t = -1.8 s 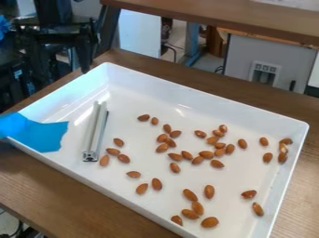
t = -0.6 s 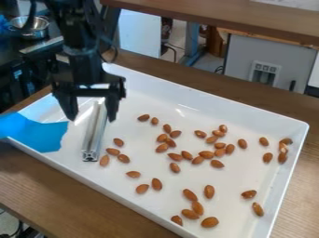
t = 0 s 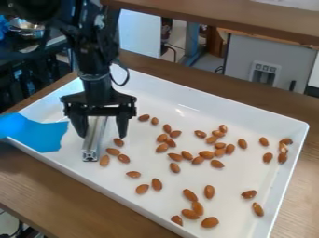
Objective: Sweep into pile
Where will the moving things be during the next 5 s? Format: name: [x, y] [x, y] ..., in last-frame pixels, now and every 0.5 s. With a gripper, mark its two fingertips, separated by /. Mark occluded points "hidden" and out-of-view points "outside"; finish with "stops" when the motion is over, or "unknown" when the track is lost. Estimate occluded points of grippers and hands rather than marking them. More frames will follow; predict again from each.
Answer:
silver aluminium bar: [96, 131] [105, 131] [144, 134] [189, 138] [240, 143] [249, 147] [206, 144] [162, 140] [126, 134] [112, 141] [113, 158]
brown almonds: [197, 160] [199, 160] [204, 161] [219, 162] [246, 162] [247, 163] [244, 163] stops
black robot gripper: [83, 138]/[122, 138] [94, 139]/[115, 140] [133, 143]/[154, 143] [181, 146]/[201, 146] [235, 148]/[255, 147] [241, 154]/[263, 152] [196, 153]/[218, 152] [152, 150]/[173, 146] [116, 145]/[138, 140] [104, 153]/[125, 147] [107, 171]/[128, 164]

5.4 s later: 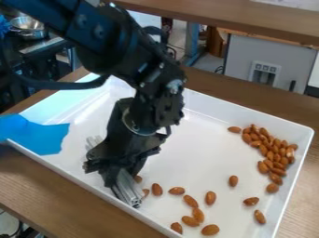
silver aluminium bar: [114, 171] [135, 167] [201, 164] [234, 145] [232, 134] [213, 141] [186, 157] [166, 175] [164, 185] [185, 182] [206, 168]
brown almonds: [244, 165] [245, 158] [252, 156] [254, 145] [253, 150] [253, 153] [253, 153] [253, 153] [254, 153] [257, 154] [258, 153]
white plastic tray: [167, 152] [166, 146] [164, 144] [163, 140] [163, 143] [163, 144] stops
black robot gripper: [110, 186]/[130, 177] [131, 180]/[148, 170] [197, 173]/[210, 163] [232, 154]/[242, 143] [228, 143]/[238, 133] [210, 148]/[220, 138] [183, 163]/[194, 154] [164, 183]/[175, 172] [162, 194]/[174, 184] [182, 191]/[194, 180] [204, 176]/[215, 166]

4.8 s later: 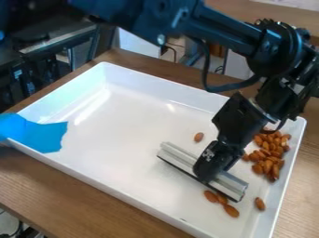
silver aluminium bar: [202, 171] [211, 164] [187, 133] [171, 168] [160, 196] [167, 195] [201, 177] [226, 156] [195, 136] [155, 123] [171, 126]
brown almonds: [258, 154] [259, 153] [259, 153] [259, 153] [259, 155] [259, 158] [261, 156] [264, 149] [262, 146] stops
black robot gripper: [201, 180]/[212, 169] [210, 171]/[220, 161] [183, 139]/[194, 129] [169, 176]/[180, 166] [158, 205]/[170, 194] [165, 205]/[177, 193] [200, 186]/[211, 175] [224, 165]/[235, 154] [190, 144]/[204, 135] [147, 131]/[166, 124] [162, 134]/[182, 129]

